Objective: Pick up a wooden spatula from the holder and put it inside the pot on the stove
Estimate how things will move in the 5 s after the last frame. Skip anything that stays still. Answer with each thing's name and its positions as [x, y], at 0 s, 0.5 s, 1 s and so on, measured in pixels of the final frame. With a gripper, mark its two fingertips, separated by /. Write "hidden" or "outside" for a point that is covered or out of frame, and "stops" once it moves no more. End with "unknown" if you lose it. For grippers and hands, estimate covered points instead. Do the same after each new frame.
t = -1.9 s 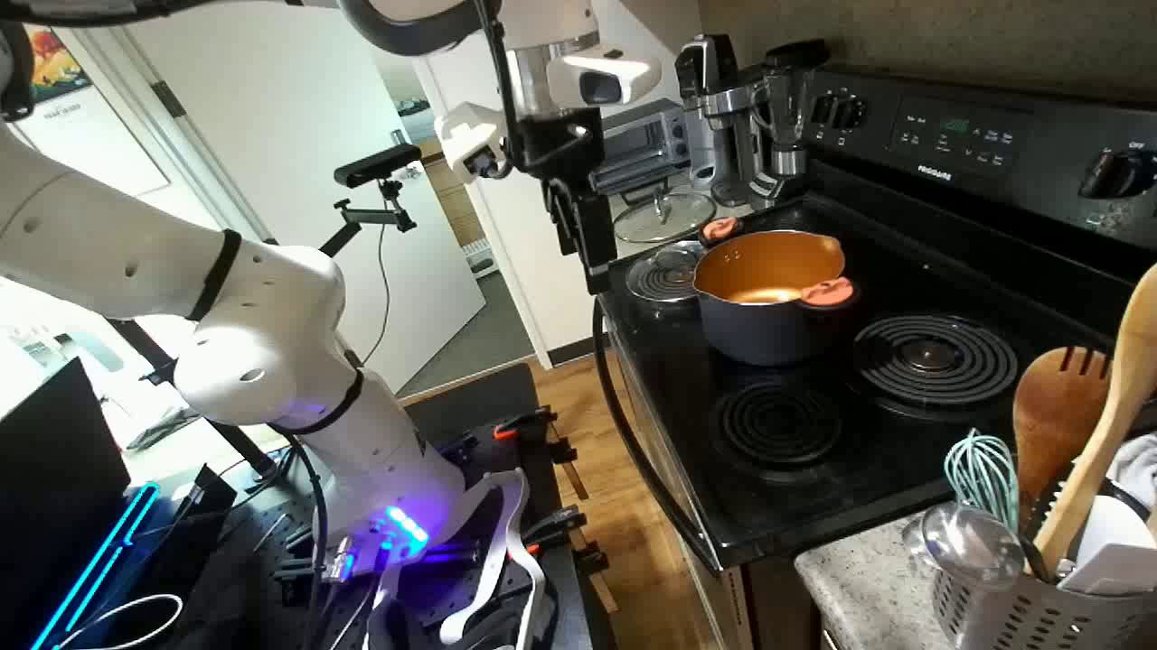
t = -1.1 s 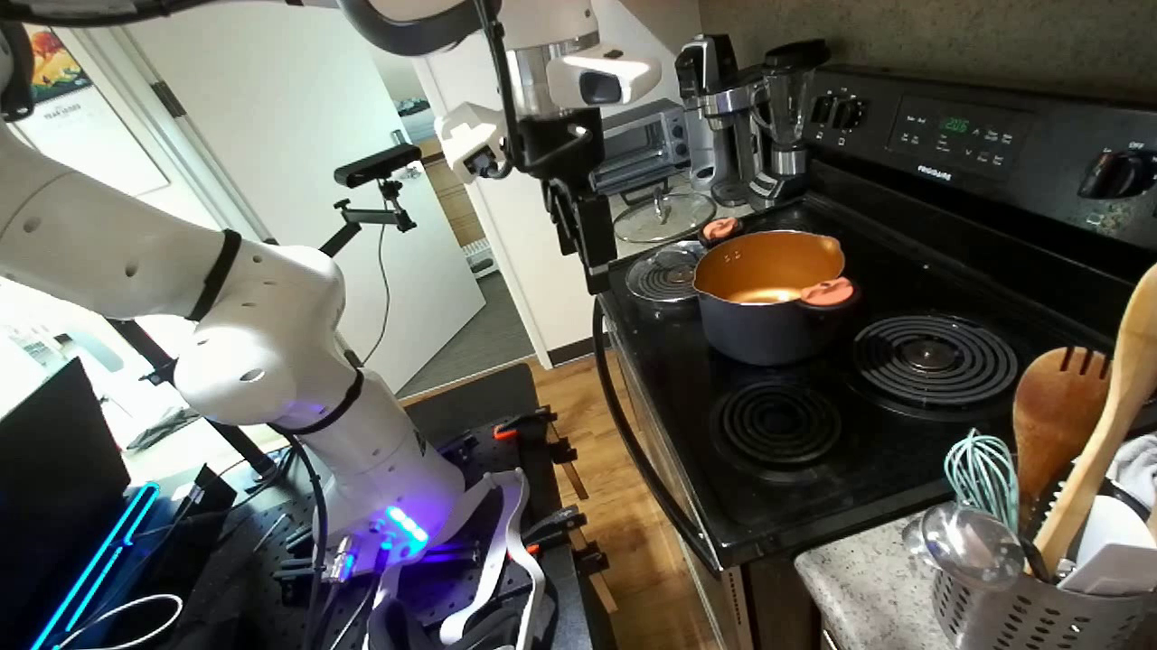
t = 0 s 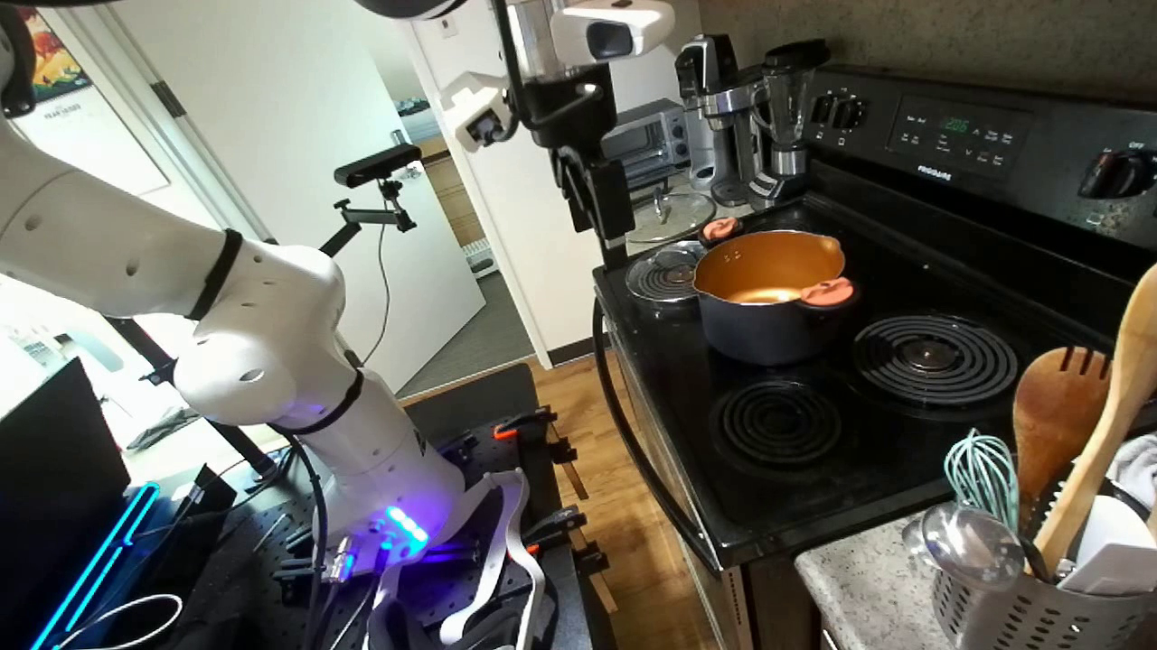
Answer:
gripper: [618, 264]/[587, 231] [643, 263]/[605, 229] [667, 252]/[622, 219] [688, 245]/[632, 217] [709, 232]/[635, 216] [809, 150]/[719, 151] [874, 140]/[782, 141] [875, 141]/[782, 142] [931, 140]/[828, 146] [1044, 156]/[917, 160] [1155, 212]/[1003, 200]

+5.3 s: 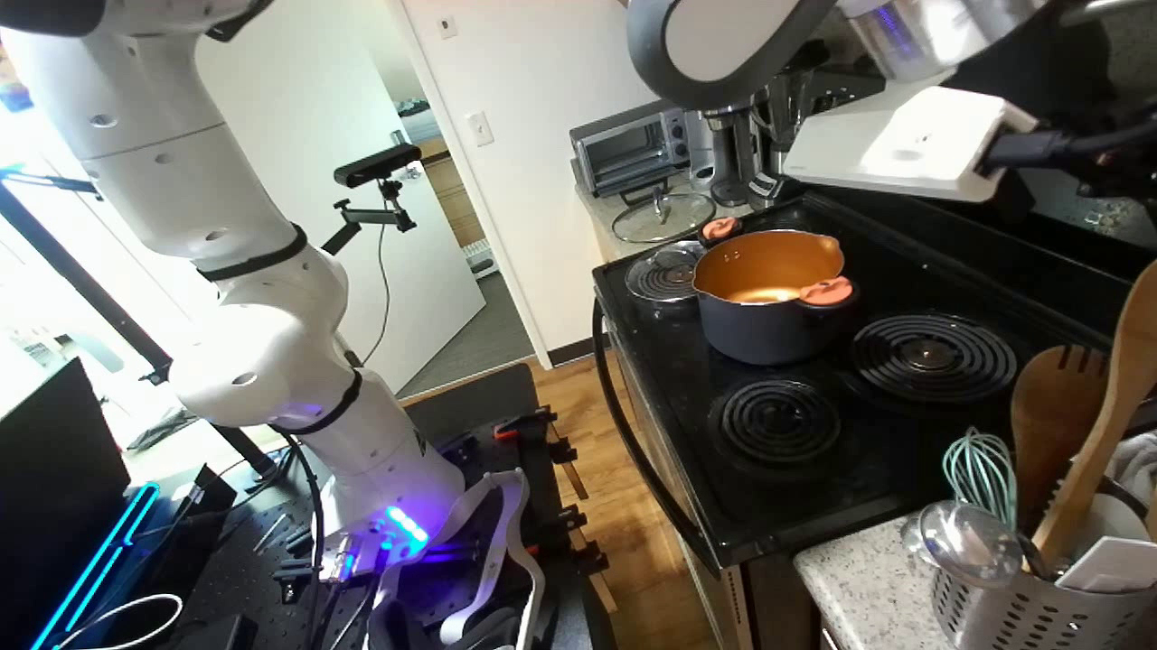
gripper: outside/[1030, 215] outside/[1029, 216] [1139, 227]/[997, 220] outside/[1029, 239] outside/[1091, 268] outside/[1115, 291] outside/[1093, 281] outside/[1098, 291] outside/[1151, 297] outside outside

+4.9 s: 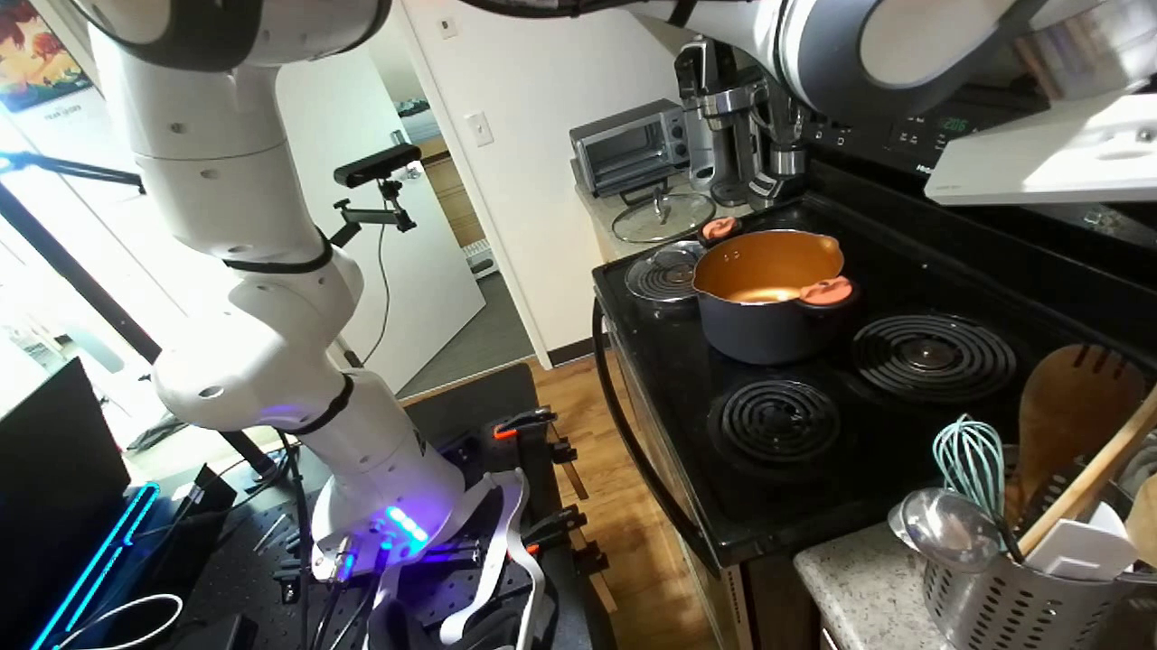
light wooden spatula: [1124, 437] [1133, 396] [1124, 332] [1073, 278] [1021, 224] [932, 239] [873, 246] [858, 244] [847, 233] [827, 217] [793, 200]
gripper: outside outside outside outside [1131, 28]/[1117, 32] [974, 99]/[965, 101] [905, 110]/[898, 113] [892, 109]/[885, 112] [887, 109]/[880, 111] [853, 90]/[848, 92] [810, 92]/[805, 95]

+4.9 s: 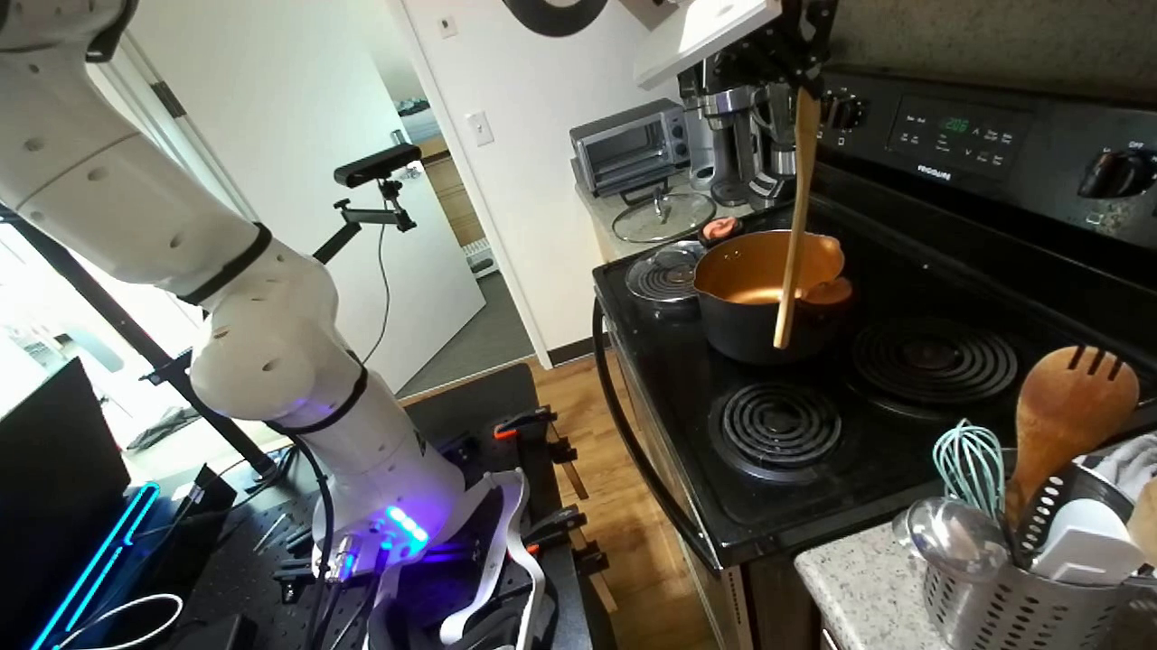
light wooden spatula: [799, 202] [758, 189] [743, 182] [729, 171] [736, 184] [735, 190] [727, 191] [729, 201] [734, 214] [737, 222] [739, 229]
gripper: [818, 91]/[813, 93] [762, 90]/[758, 93] [738, 87]/[734, 90] [717, 81]/[713, 83] [720, 97]/[716, 99] [726, 104]/[722, 107] [710, 103]/[706, 105] [715, 113]/[711, 115] [722, 125]/[718, 127] [732, 146]/[727, 148] [735, 159]/[730, 161]

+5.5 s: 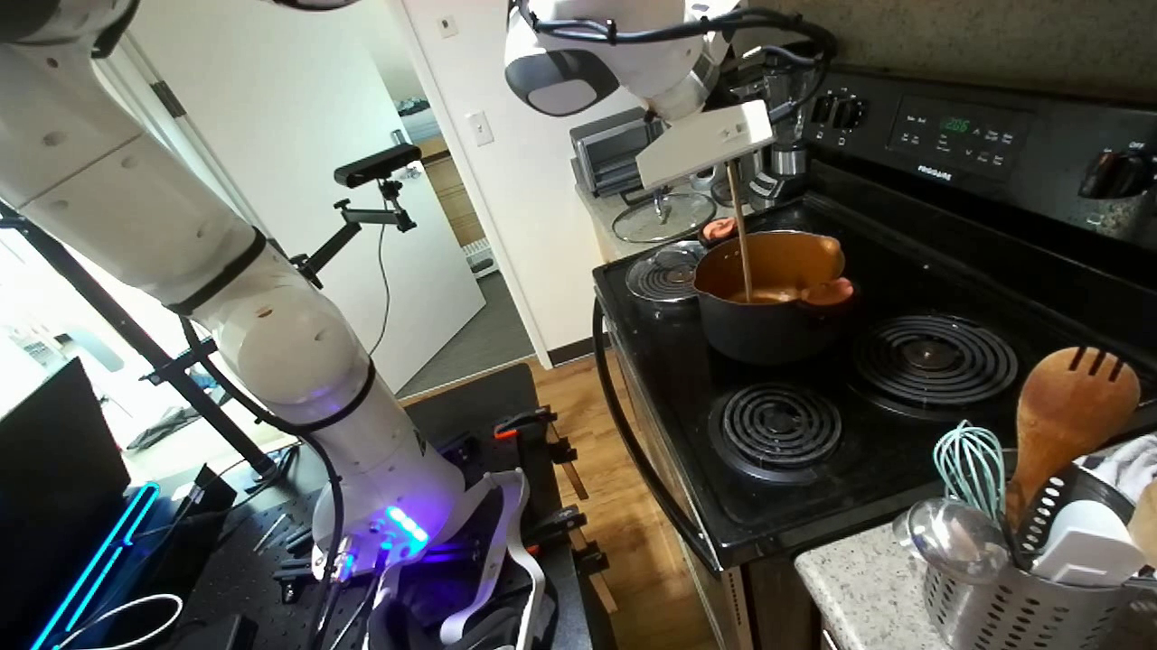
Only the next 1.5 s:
light wooden spatula: [741, 235] [748, 246] [763, 260] [763, 260]
gripper: [736, 160]/[732, 161] [744, 158]/[728, 165] [762, 149]/[710, 171] [769, 146]/[705, 173]

